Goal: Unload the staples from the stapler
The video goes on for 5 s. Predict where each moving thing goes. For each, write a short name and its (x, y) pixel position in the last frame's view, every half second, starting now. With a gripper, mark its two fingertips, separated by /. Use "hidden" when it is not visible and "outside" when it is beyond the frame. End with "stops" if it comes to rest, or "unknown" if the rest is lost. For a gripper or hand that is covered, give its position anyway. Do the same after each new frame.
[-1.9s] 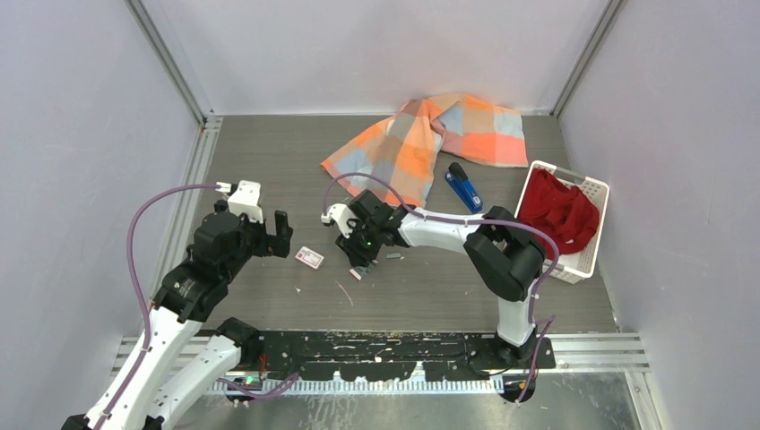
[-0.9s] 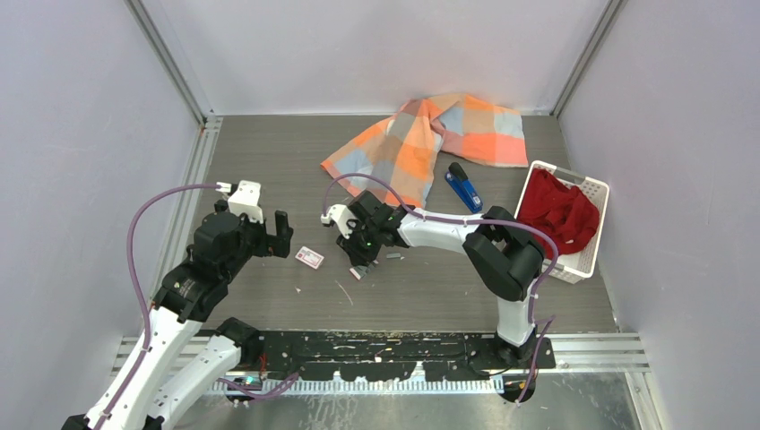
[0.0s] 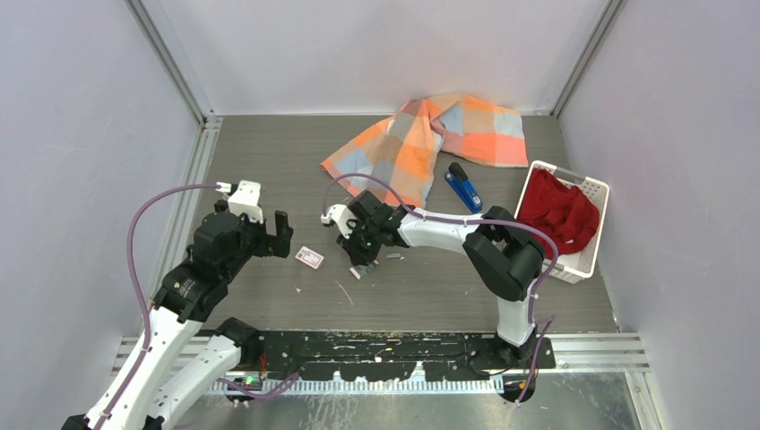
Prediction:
robot's right gripper: (354, 263)/(356, 259) (354, 263)/(356, 259) (354, 263)/(356, 259) (355, 263)/(357, 259) (356, 263)/(358, 259) (357, 264)/(359, 260) (358, 266)/(360, 262) (358, 267)/(361, 261) (358, 267)/(360, 261) (365, 249)/(367, 243) (383, 231)/(384, 225)

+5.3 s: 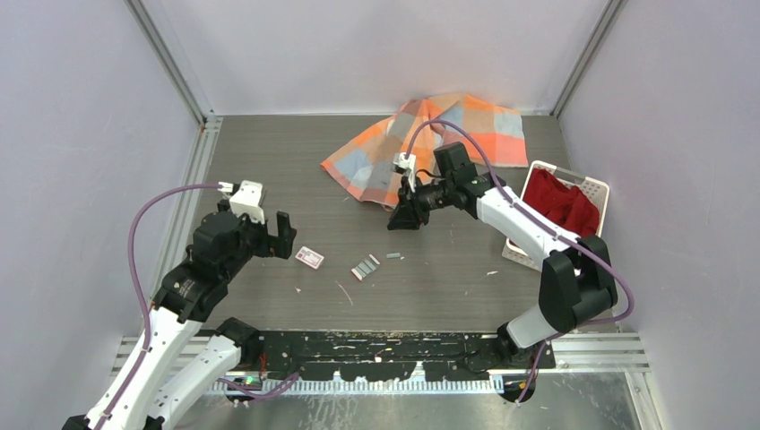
robot's left gripper: (258, 221)/(295, 229) (262, 222)/(299, 230) (264, 221)/(300, 230) (266, 221)/(302, 231) (300, 229)/(329, 232) (343, 238)/(366, 247) (376, 235)/(391, 250) (392, 248)/(400, 260) (390, 250)/(397, 262) stops
robot's right gripper: (387, 227)/(389, 221) (391, 223)/(392, 217) (392, 222)/(393, 216) (393, 222)/(394, 216) (394, 221)/(396, 214) (399, 216)/(401, 208) (410, 208)/(412, 200) stops

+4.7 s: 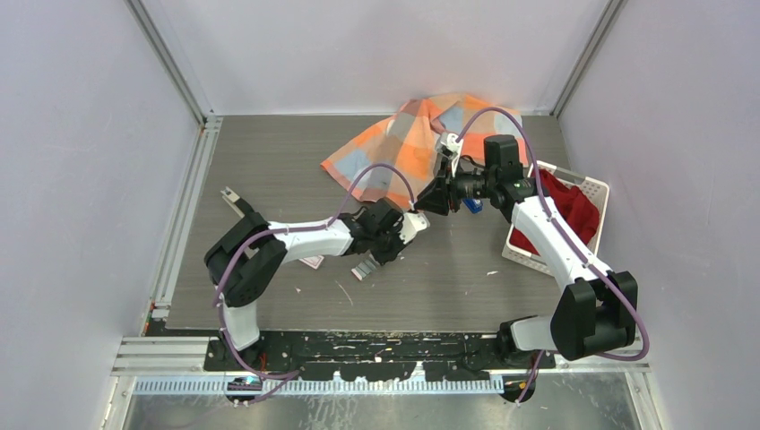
robot's left gripper: (393, 255)/(394, 258) (389, 255)/(391, 258) (386, 252)/(388, 254) (372, 242)/(374, 243) (380, 239)/(381, 240) (381, 237)/(382, 238) (382, 230)/(382, 231) (384, 230)/(384, 231) (386, 230)/(386, 231) (384, 227)/(387, 231) (347, 231)/(359, 238)
robot's right gripper: (415, 205)/(417, 197) (414, 205)/(417, 198) (413, 207)/(415, 200) (409, 211)/(411, 204) (400, 221)/(401, 213) (394, 227)/(394, 219) (389, 226)/(389, 217) (386, 225)/(385, 218) stops

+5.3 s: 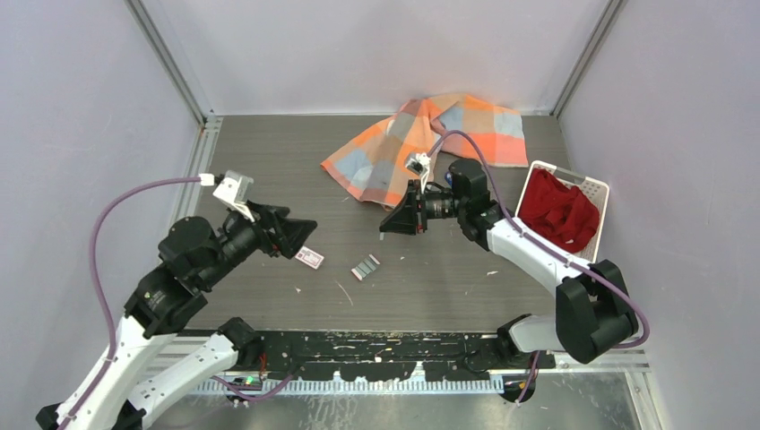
robot's left gripper: (293, 209)/(318, 220) (257, 223)/(289, 232) stops
robot's right gripper: (380, 227)/(380, 224) (366, 242)/(368, 238) (364, 253)/(366, 249) (362, 258)/(364, 254) stops

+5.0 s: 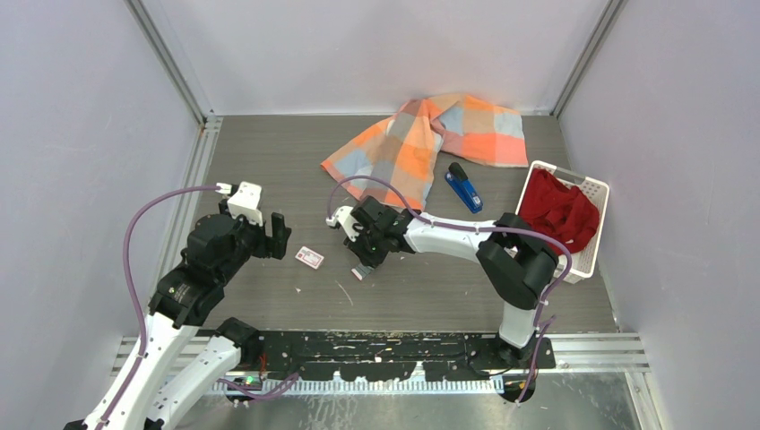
robot's right gripper: (364, 263)/(367, 259) (365, 264)/(367, 260) (365, 264)/(368, 259) (365, 265)/(368, 259) (359, 258)/(362, 254) (356, 252)/(357, 250) (359, 259)/(360, 257) (360, 256)/(361, 255) (364, 251)/(365, 248) (366, 245)/(367, 241) (370, 243)/(370, 238)

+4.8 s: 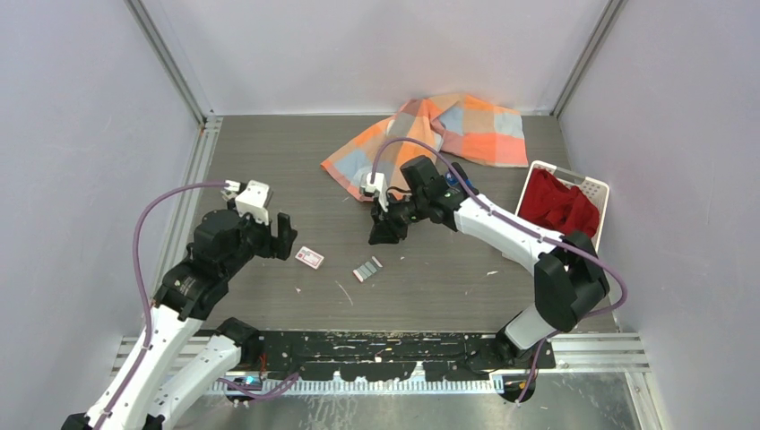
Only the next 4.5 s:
robot's left gripper: (267, 221)/(296, 230) (271, 222)/(300, 231) (274, 223)/(303, 232) (280, 226)/(307, 234) (293, 237)/(308, 236) (292, 249)/(308, 245) (299, 250)/(312, 246) (302, 257)/(313, 254) (304, 263)/(315, 261) (294, 226)/(311, 226)
robot's right gripper: (369, 242)/(370, 237) (370, 243)/(370, 238) (370, 244)/(371, 238) (371, 246)/(372, 240) (372, 250)/(372, 243) (369, 254)/(369, 247) (369, 254)/(369, 247) (369, 254)/(369, 247) (371, 259)/(370, 245) (392, 294)/(376, 264)

